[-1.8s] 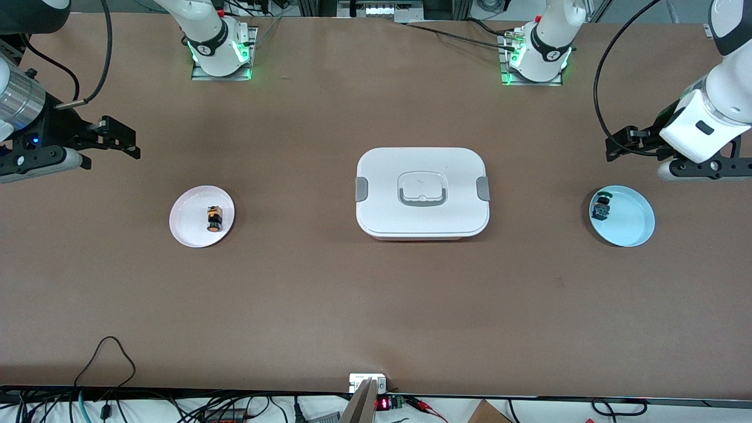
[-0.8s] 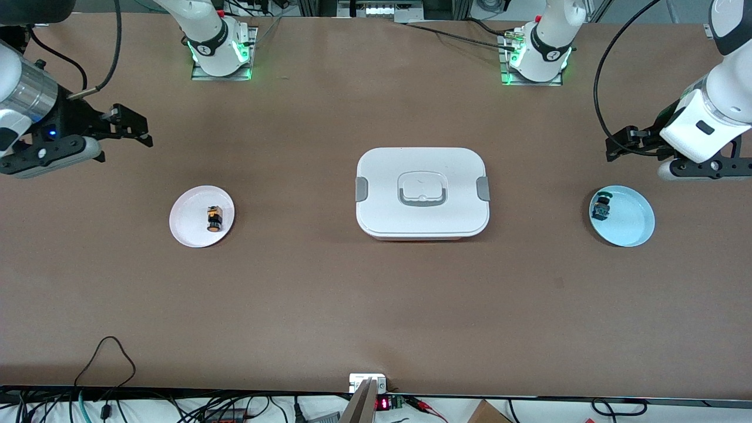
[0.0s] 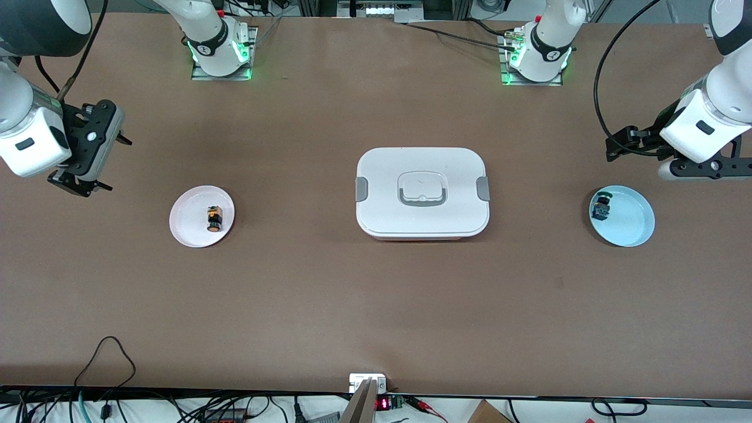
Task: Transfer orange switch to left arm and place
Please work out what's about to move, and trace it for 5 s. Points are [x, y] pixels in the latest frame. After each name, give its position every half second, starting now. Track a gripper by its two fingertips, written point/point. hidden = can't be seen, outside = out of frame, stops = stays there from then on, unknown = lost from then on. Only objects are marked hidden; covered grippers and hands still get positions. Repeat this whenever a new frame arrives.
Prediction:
robot's right gripper: [108, 187]/[126, 145] [138, 195]/[142, 154] [178, 224]/[176, 189] [200, 226]/[198, 195] [206, 227]/[204, 197] [213, 231]/[211, 202] [216, 232]/[214, 204] [215, 232]/[213, 204] [214, 232]/[213, 205] [214, 231]/[213, 208] [210, 231]/[210, 210]

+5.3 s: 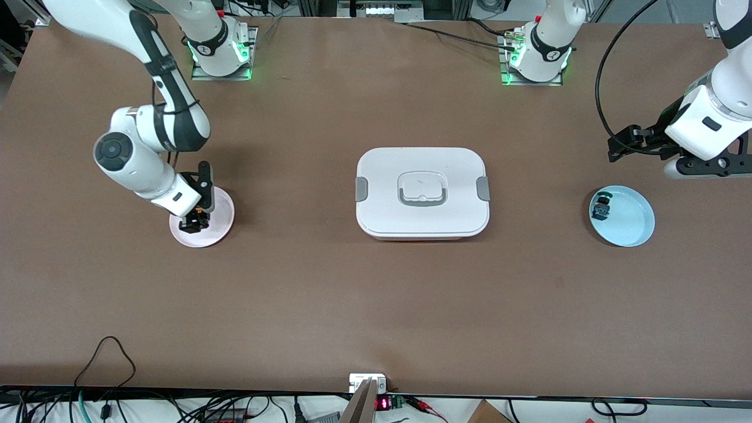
orange and black switch: [197, 219] [162, 198] [168, 178] [223, 158] [310, 146] [384, 144] [438, 139] stops
robot's left gripper: [608, 164]/[654, 163] [608, 164]/[654, 163] [608, 164]/[654, 163] [609, 165]/[655, 163] [606, 167]/[651, 166] [542, 148]/[573, 153] [503, 137]/[511, 145] [449, 142]/[449, 150] [431, 134]/[432, 141] [425, 134]/[425, 137] [425, 134]/[426, 137]
robot's right gripper: [201, 226]/[200, 204] [166, 205]/[165, 178] [150, 189]/[148, 159] [223, 174]/[218, 144] [314, 163]/[306, 131] [391, 163]/[387, 127] [439, 157]/[439, 121] stops

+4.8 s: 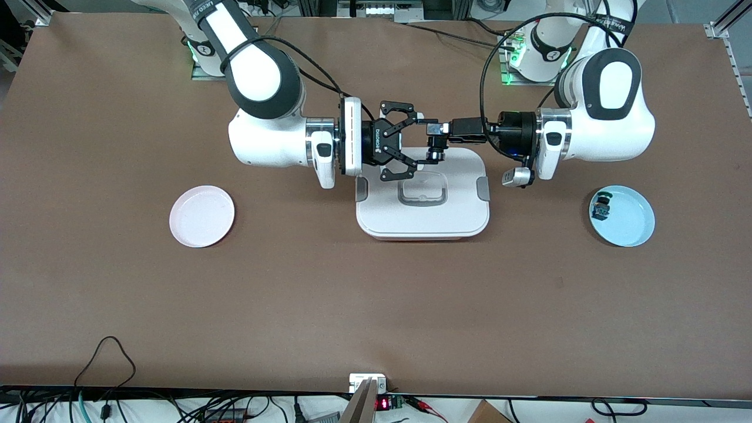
orange and black switch: [437, 142] [438, 143] [472, 155] [530, 161] [580, 172] hidden [644, 220] [641, 219] [632, 219] stops
robot's left gripper: [425, 134]/[426, 137] [427, 135]/[427, 138] [456, 149]/[459, 153] [516, 154]/[525, 160] [580, 165]/[592, 173] [622, 189]/[632, 200] [650, 221]/[655, 233] [641, 214]/[644, 226] [631, 216]/[633, 227] stops
robot's right gripper: [437, 159]/[438, 124] [421, 176]/[422, 128] [335, 181]/[324, 134] [230, 166]/[211, 120] [185, 163]/[173, 116] [91, 159]/[108, 118] [48, 125]/[90, 96] [57, 124]/[103, 101] [70, 141]/[117, 126] [89, 171]/[134, 157] [100, 173]/[143, 162]

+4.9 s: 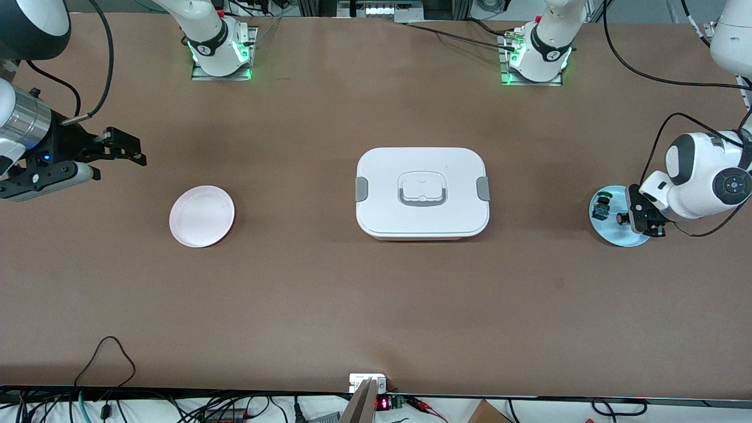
robot's left gripper: [629, 217]/[631, 228] [630, 208]/[634, 236] [648, 200]/[652, 232] [656, 188]/[671, 220] [632, 173]/[663, 196] [621, 167]/[666, 180] [631, 173]/[683, 170] [617, 170]/[665, 170] stops

